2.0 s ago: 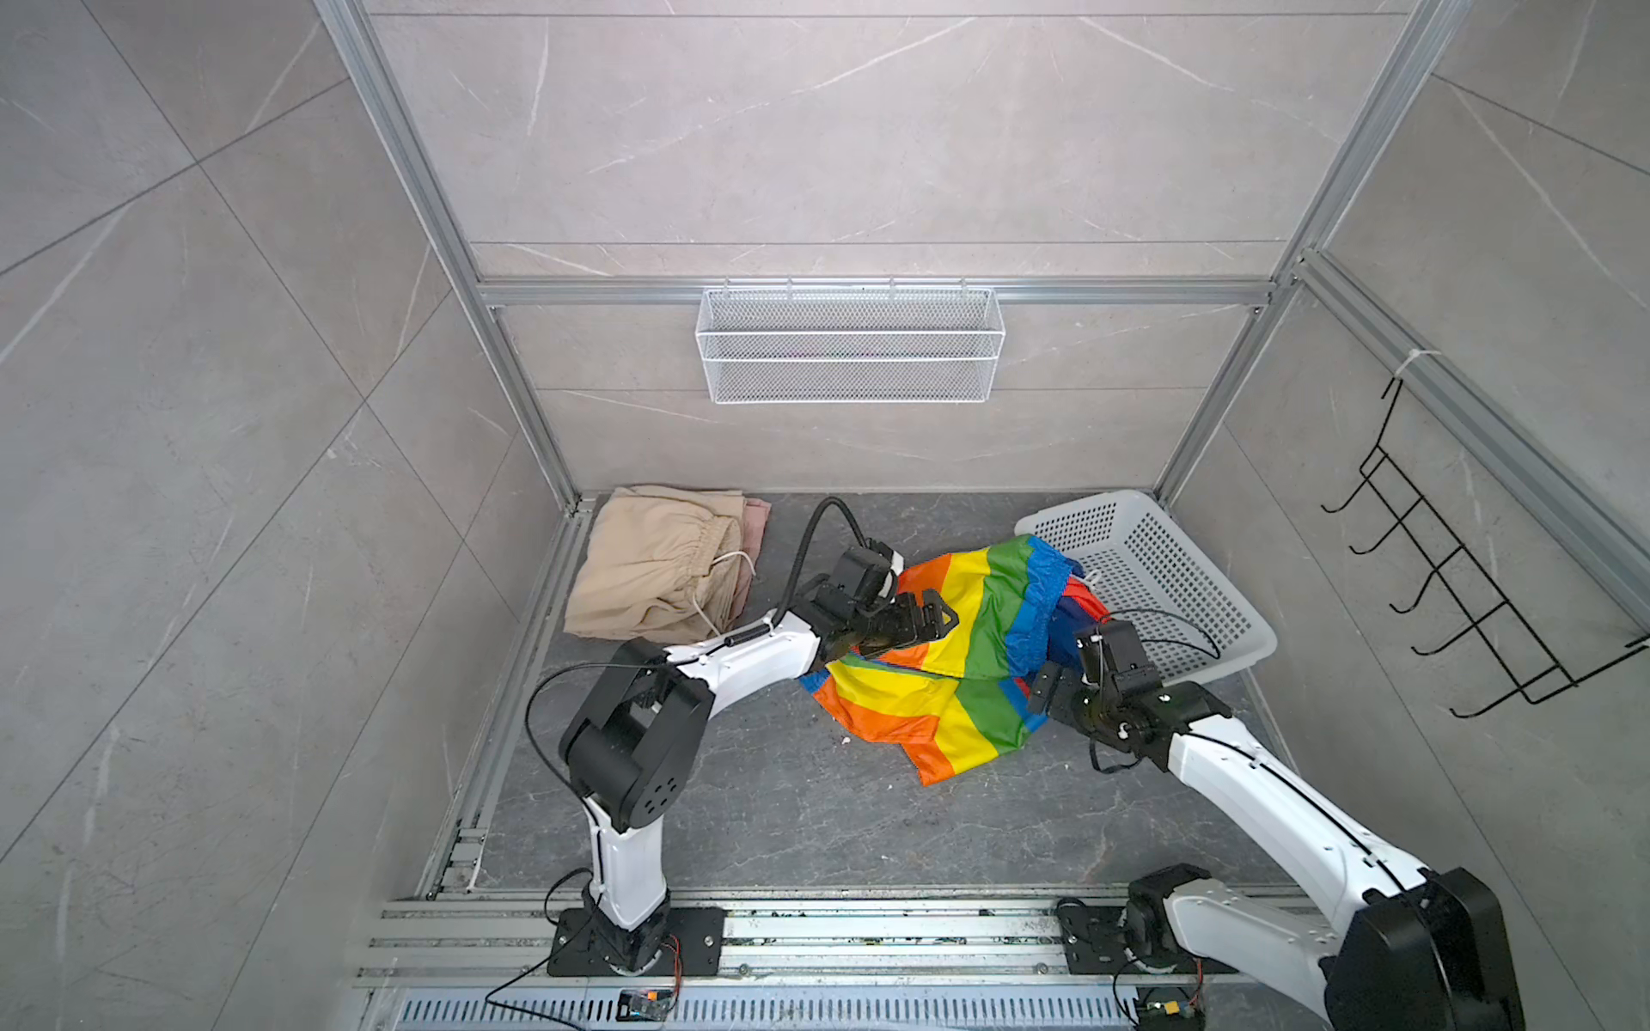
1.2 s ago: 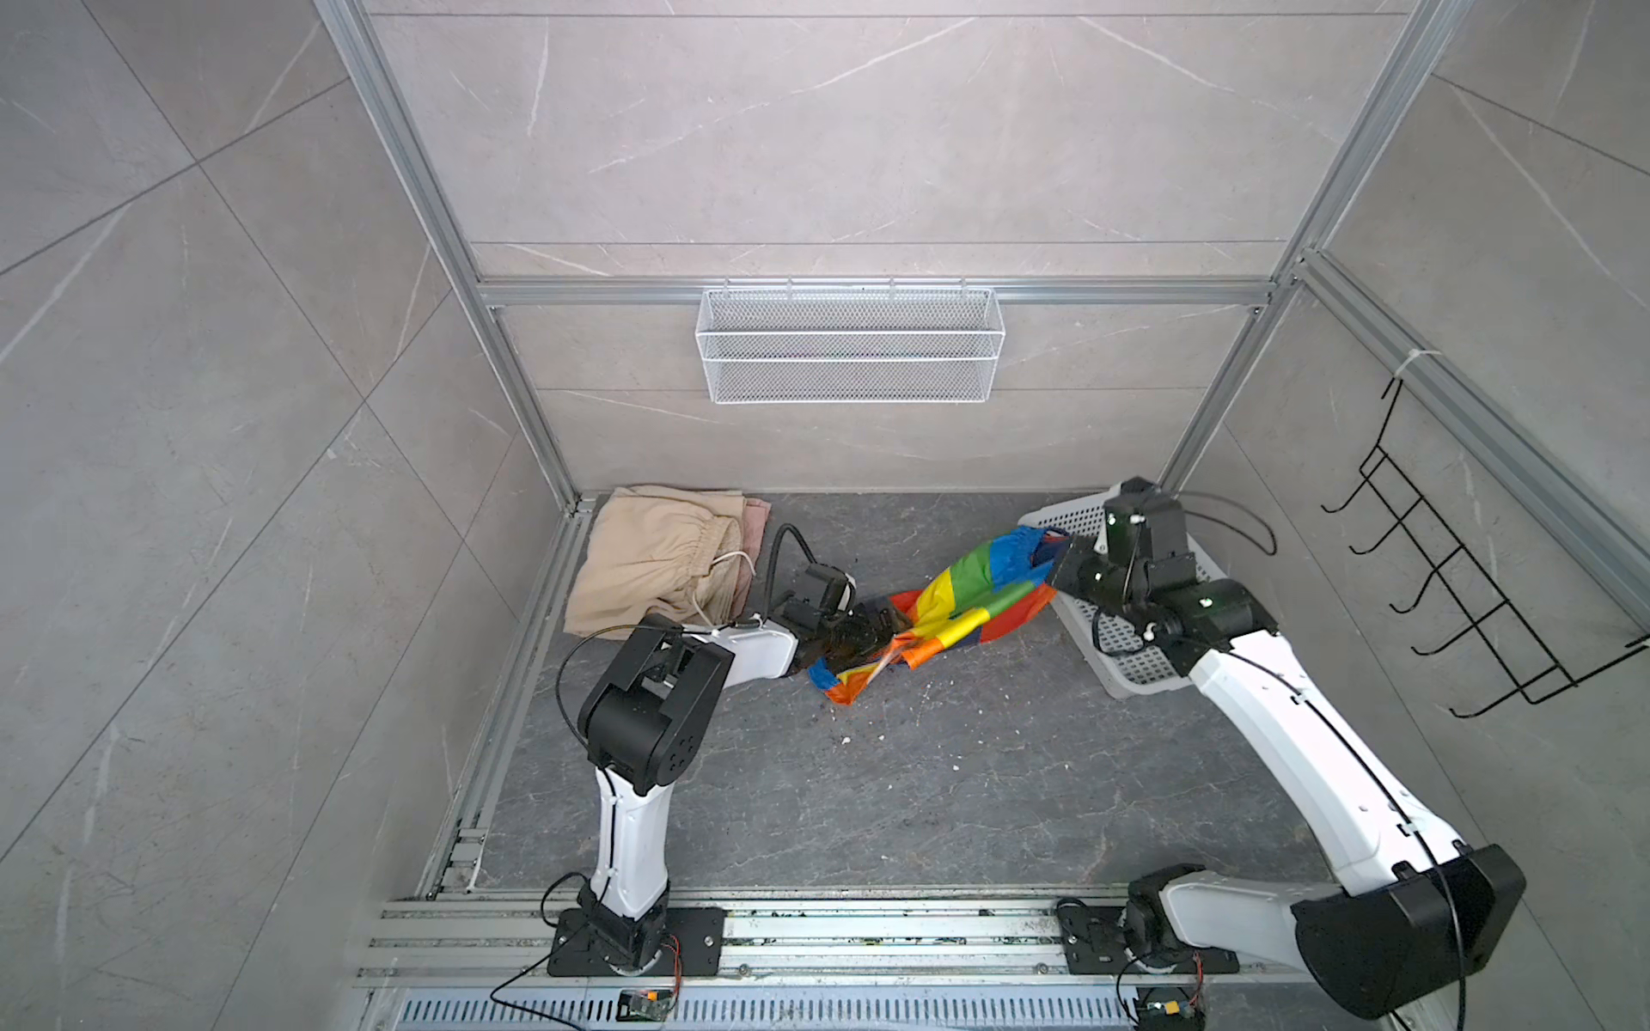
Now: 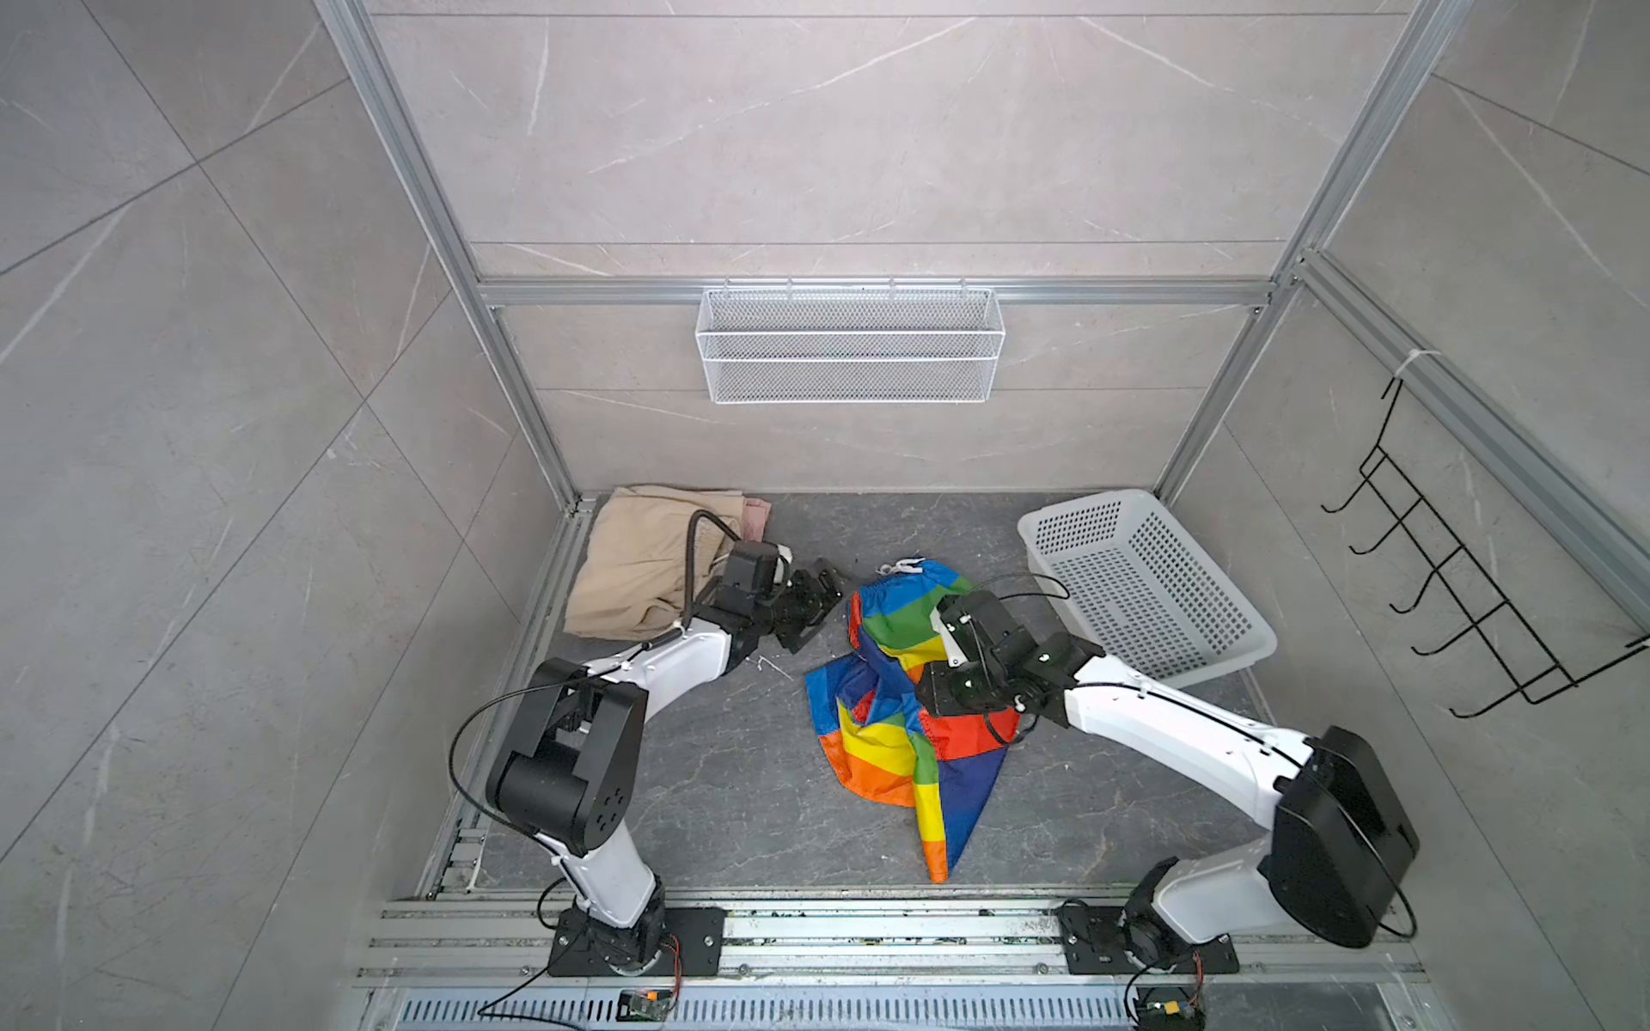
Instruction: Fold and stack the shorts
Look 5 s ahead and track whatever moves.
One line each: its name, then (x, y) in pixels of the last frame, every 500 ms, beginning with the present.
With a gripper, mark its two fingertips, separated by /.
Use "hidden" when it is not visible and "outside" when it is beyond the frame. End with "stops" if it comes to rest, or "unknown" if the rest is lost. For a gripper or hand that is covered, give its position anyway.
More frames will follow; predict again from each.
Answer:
rainbow striped shorts: (910, 701) (910, 699) (910, 693) (872, 641) (852, 607) (840, 621) (848, 634) (848, 634) (846, 629) (868, 582) (985, 507)
robot's left gripper: (826, 621)/(858, 582) (849, 622)/(873, 600) (866, 574)/(866, 574) (814, 517)/(814, 517) (750, 457)/(750, 456) (745, 595)/(745, 594) (731, 597)/(732, 596) (730, 599)/(730, 598) (725, 589)/(725, 589) (711, 461)/(711, 460) (733, 386)/(733, 385)
robot's right gripper: (916, 694)/(941, 692) (922, 707)/(980, 709) (896, 769)/(955, 759) (972, 679)/(974, 679) (993, 489)/(996, 490) (973, 643)/(984, 642) (959, 673)/(1002, 696) (922, 654)/(949, 699) (963, 638)/(964, 641) (1024, 471)/(1025, 473) (1268, 320)/(1270, 321)

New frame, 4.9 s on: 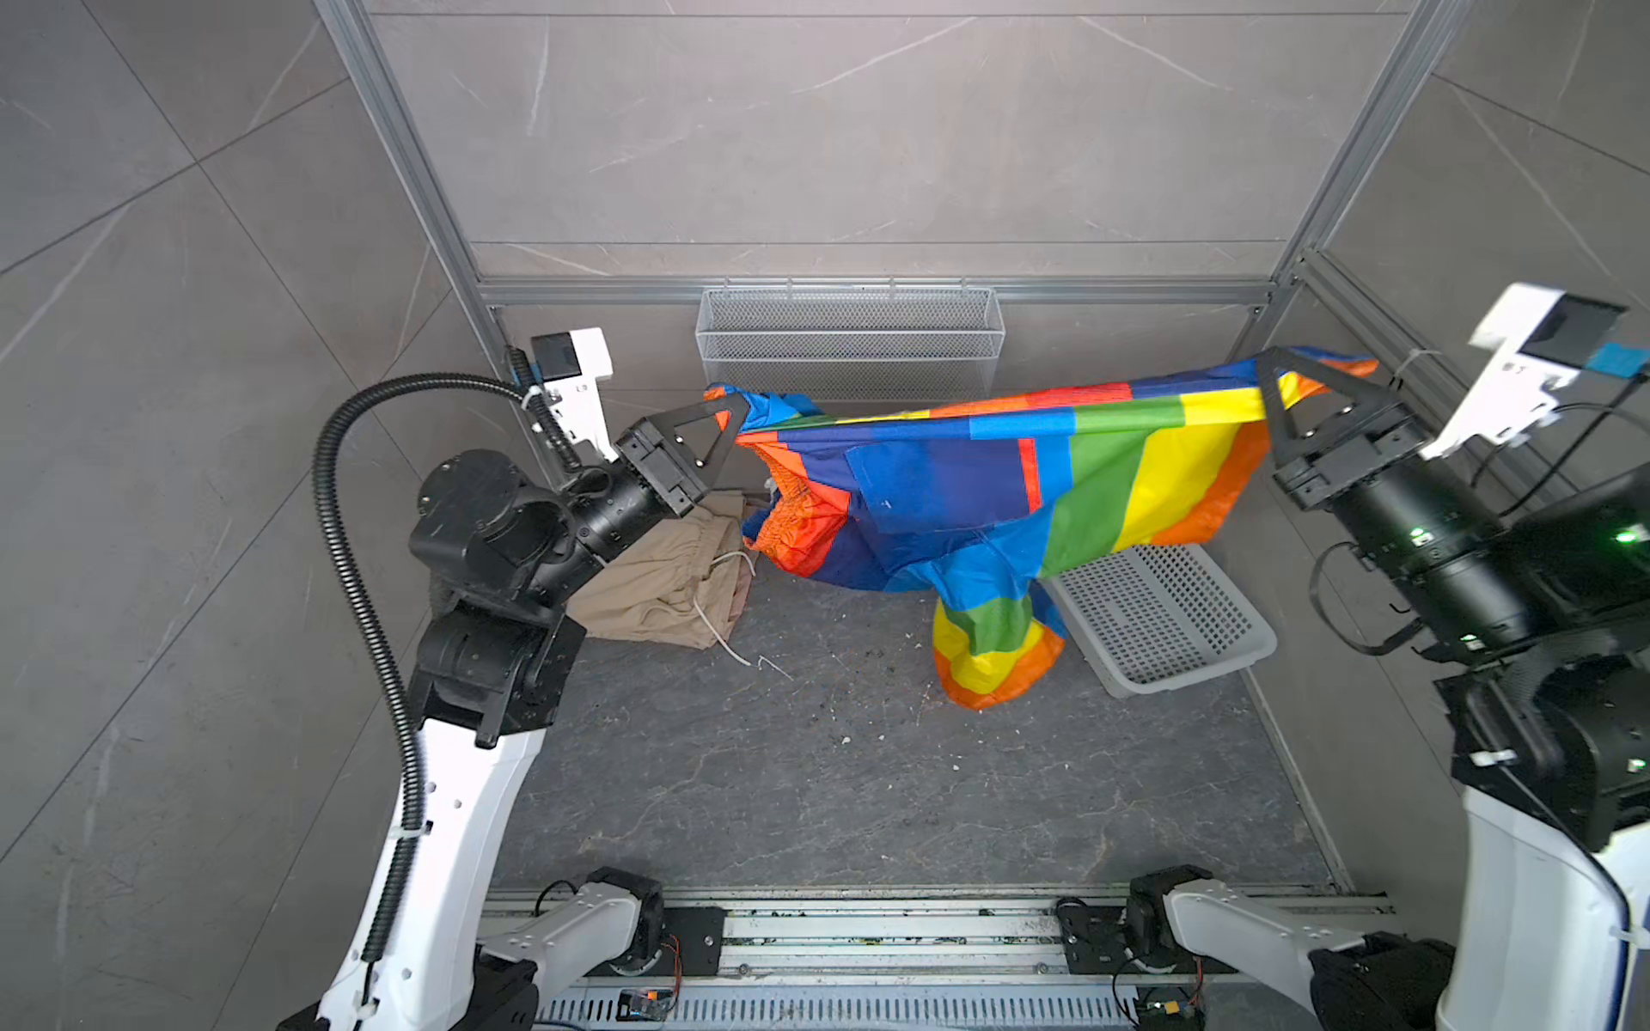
rainbow striped shorts: (993, 497) (938, 570) (884, 642) (874, 647) (874, 650) (892, 655) (895, 652) (897, 635) (897, 639) (887, 611) (900, 624)
robot's left gripper: (737, 399)/(737, 398) (748, 471)/(748, 471) (729, 527)/(729, 526) (730, 528)/(730, 528) (721, 555)/(721, 554) (753, 588)/(754, 588) (752, 643)/(752, 642) stops
robot's right gripper: (1252, 353)/(1254, 354) (1029, 404)/(1031, 405) (974, 437)/(976, 438) (985, 518)/(987, 518) (962, 549)/(986, 557) (996, 630)/(1038, 642) (1016, 658)/(1024, 660) (1003, 602)/(1025, 609) (1019, 707)/(1056, 724) (1037, 614)/(1040, 615) (1026, 662)/(1076, 682)

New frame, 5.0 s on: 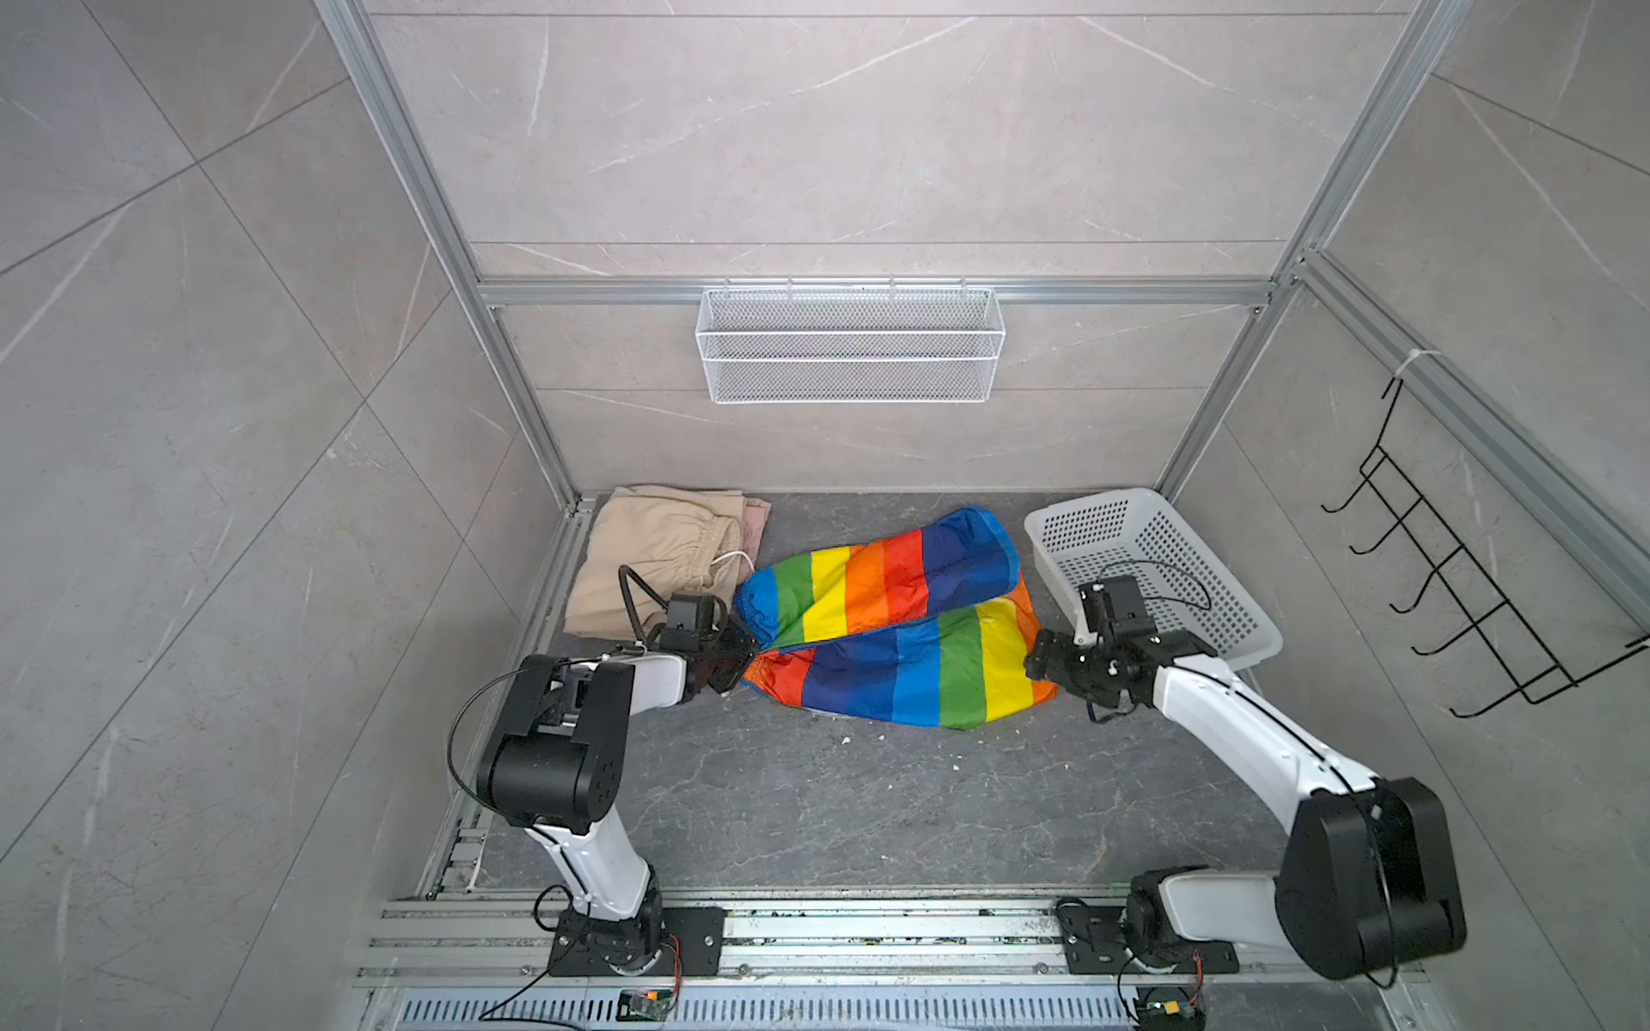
robot's right gripper: (1026, 662)/(1076, 682) (1001, 698)/(1035, 721) (950, 577)/(972, 597) (880, 582)/(917, 597) (953, 627)/(993, 646) (969, 619)/(1001, 641) (850, 648)/(894, 644) (972, 678)/(1018, 689) (953, 673)/(991, 685) (927, 558)/(962, 569) (983, 660)/(1019, 672)

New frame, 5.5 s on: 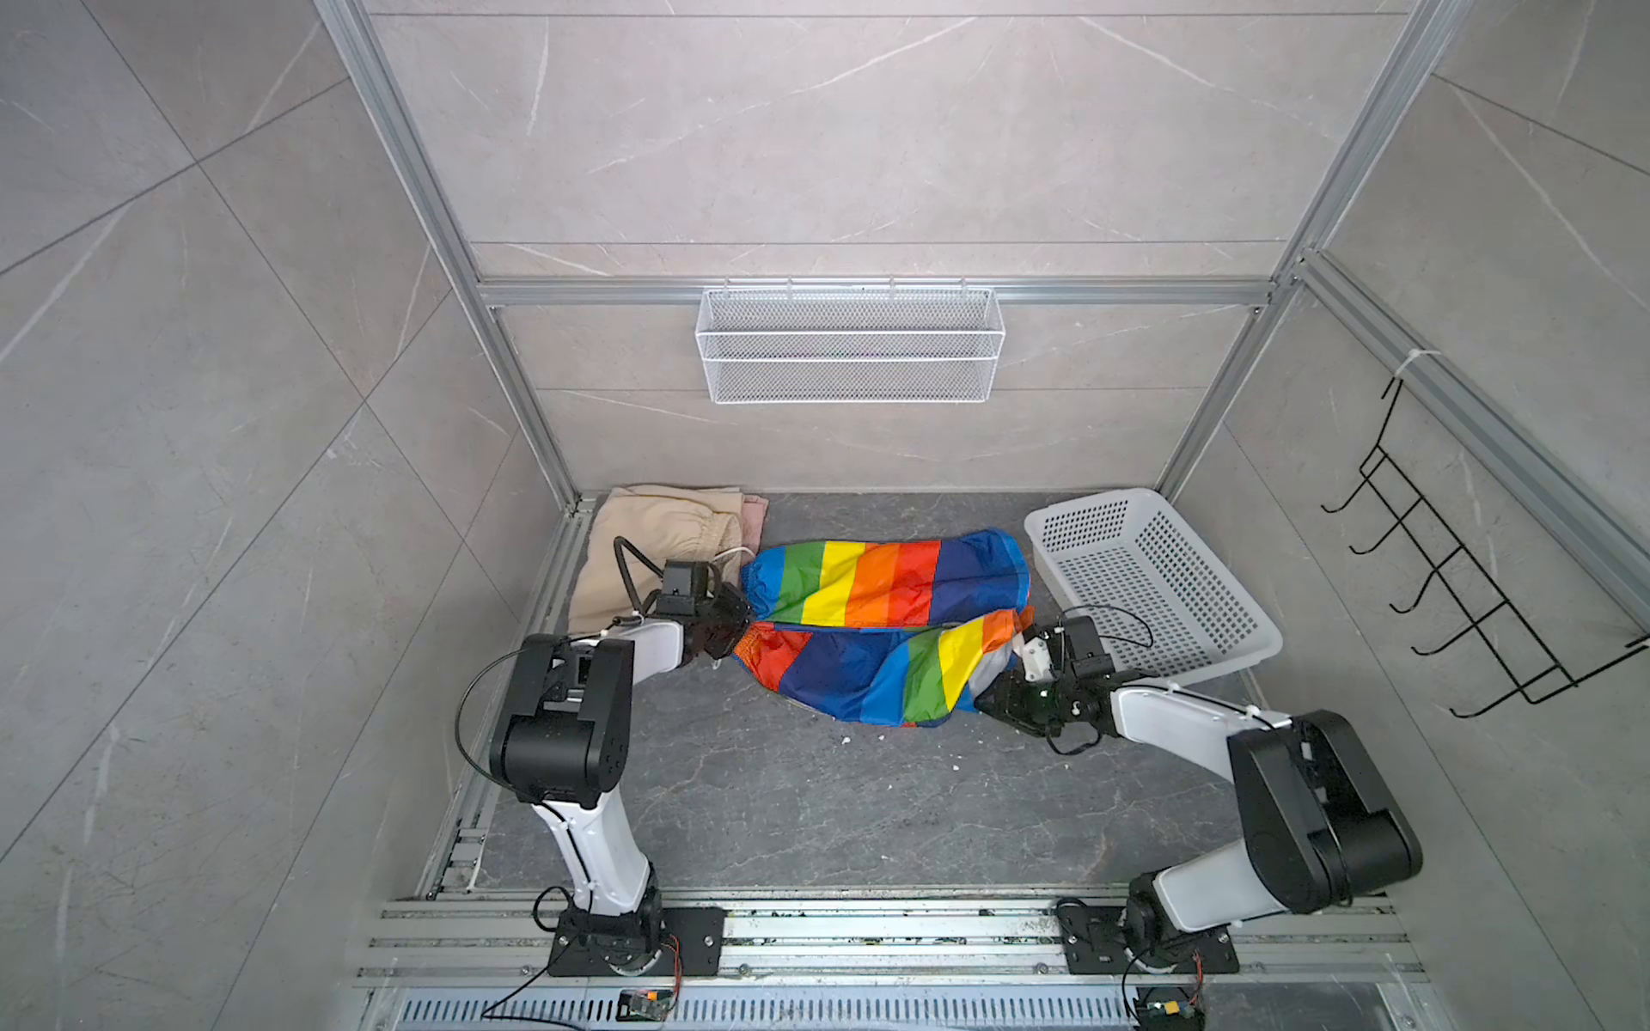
rainbow striped shorts: (884, 624) (885, 624) (886, 624) (892, 624) (903, 640) (907, 648) (905, 649) (906, 650) (909, 657) (907, 661) (898, 651)
robot's right gripper: (974, 704)/(995, 713) (964, 682)/(981, 690) (954, 698)/(963, 701) (1033, 688)/(1035, 689) (1068, 697)/(1097, 721) (970, 638)/(1012, 660) (944, 661)/(995, 684) (1012, 625)/(1071, 650) (925, 696)/(979, 717) (954, 713)/(1008, 737) (969, 677)/(1023, 701)

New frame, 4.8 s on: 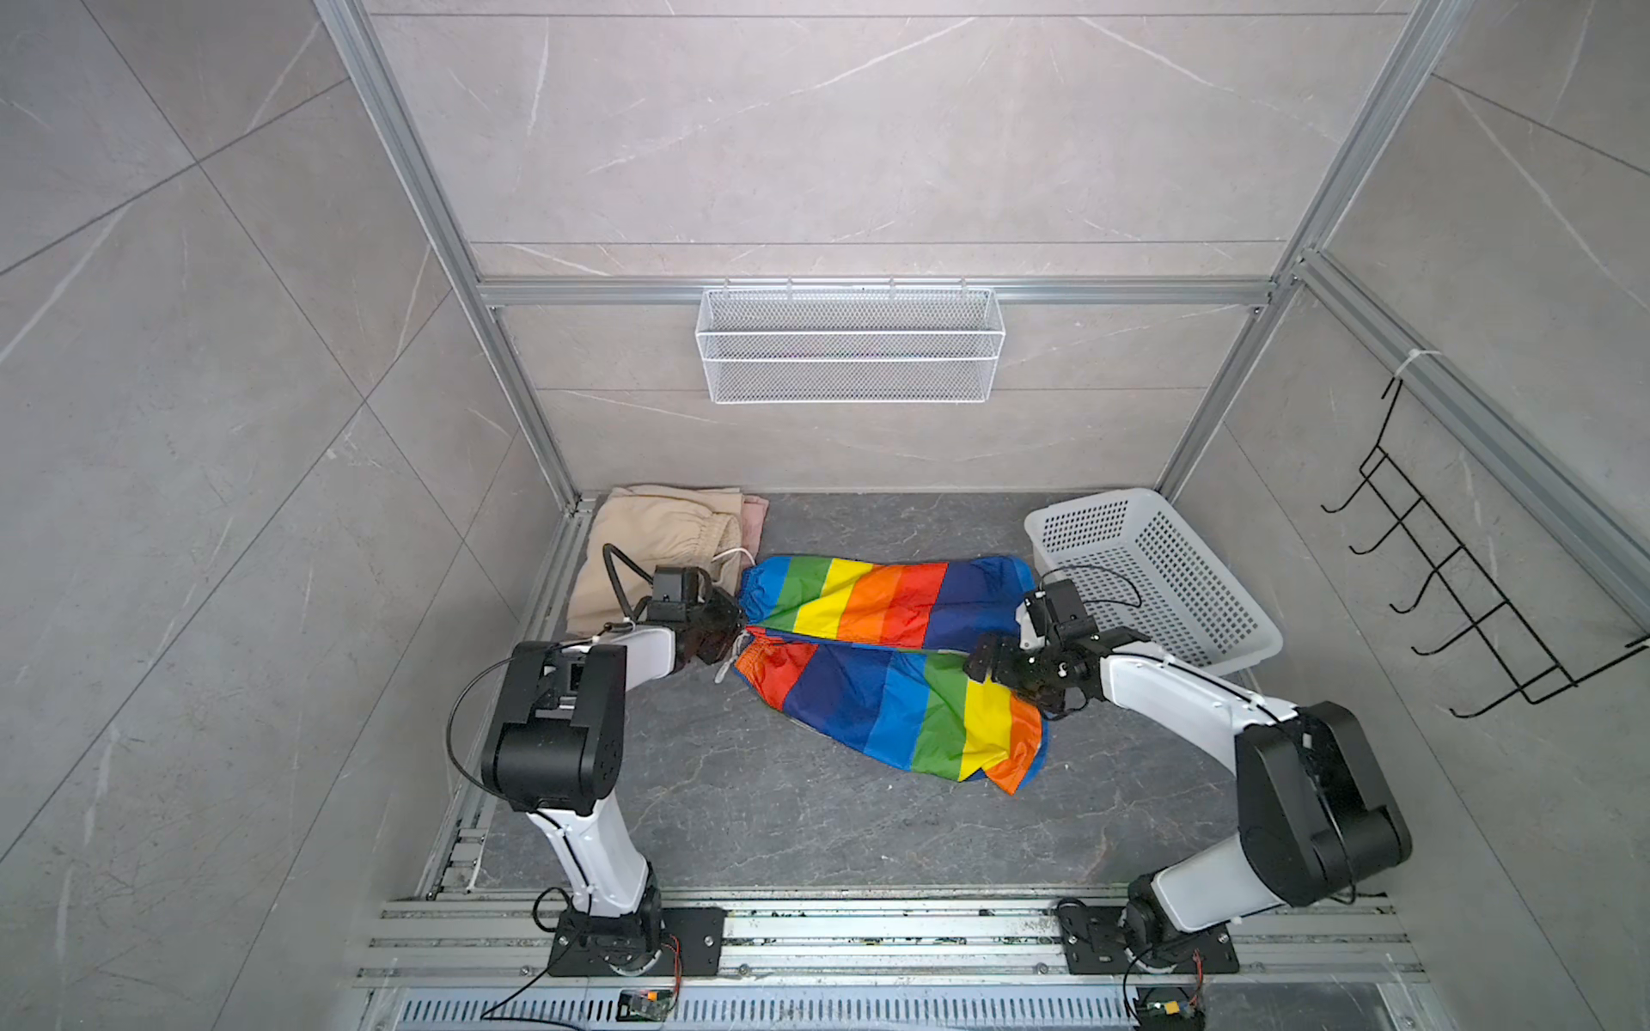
rainbow striped shorts: (902, 660) (891, 639) (884, 626) (893, 626) stops
robot's left gripper: (745, 618)/(745, 618) (735, 631)/(735, 631) (733, 631)/(734, 630) (741, 606)/(741, 605) (762, 633)/(763, 633) (758, 642)/(758, 641) (748, 642)/(748, 641) (746, 641)/(746, 640) (744, 611)/(744, 610) (740, 584)/(740, 583) (743, 577)/(743, 577)
robot's right gripper: (964, 668)/(1018, 691) (961, 628)/(1010, 652) (979, 614)/(1032, 638) (1002, 722)/(1044, 746) (1012, 720)/(1030, 731) (1027, 708)/(1048, 723) (1055, 708)/(1058, 709) (1032, 650)/(1073, 677) (969, 601)/(1011, 627) (961, 539)/(1001, 561) (944, 595)/(987, 621)

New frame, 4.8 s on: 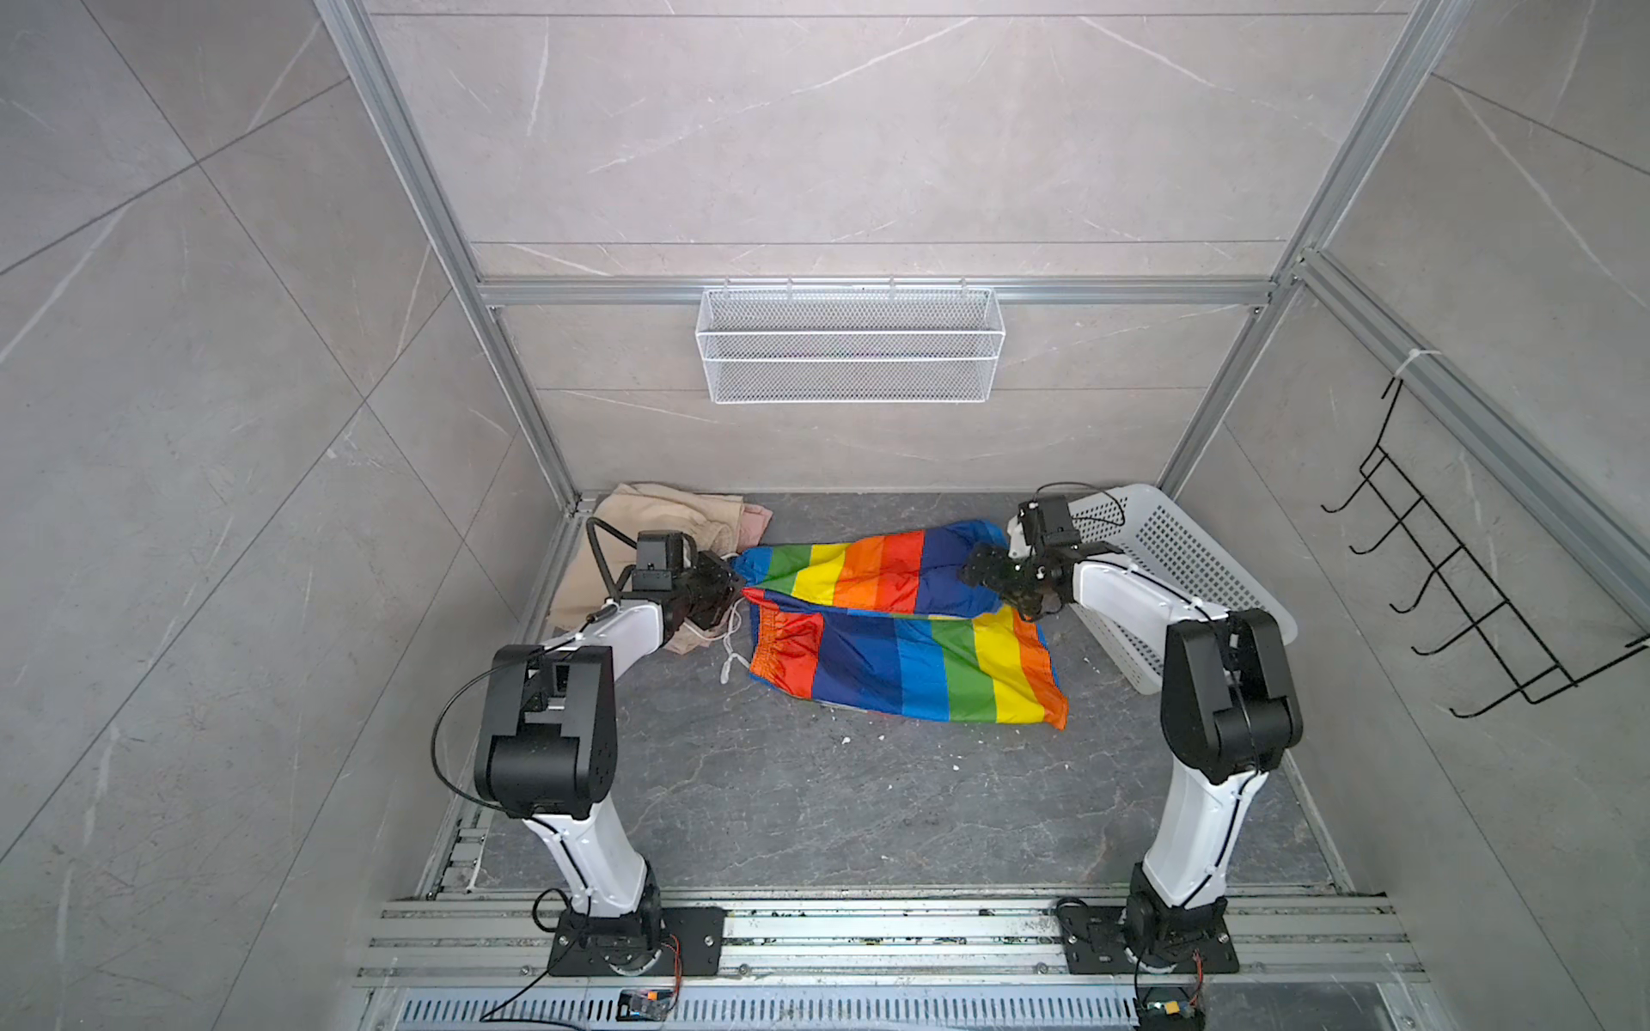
rainbow striped shorts: (900, 626) (900, 626) (900, 626) (900, 625) (899, 624) (896, 624) (895, 624) (908, 639) (931, 665) (927, 678) (906, 667)
robot's left gripper: (743, 580)/(743, 580) (746, 572)/(746, 571) (745, 566)/(746, 566) (746, 567)/(747, 566) (742, 571)/(742, 570) (733, 578)/(733, 578) (733, 581)/(733, 580) (738, 574)/(739, 573) (783, 609)/(785, 605) (780, 663)/(780, 663) (727, 620)/(727, 619)
robot's right gripper: (958, 573)/(1001, 595) (863, 590)/(899, 621) (829, 578)/(852, 615) (898, 574)/(912, 610) (956, 563)/(966, 595) (962, 553)/(971, 571) (966, 569)/(967, 571) (986, 535)/(988, 536) (1016, 664)/(1018, 665) (1009, 720)/(1011, 721) (974, 618)/(976, 619)

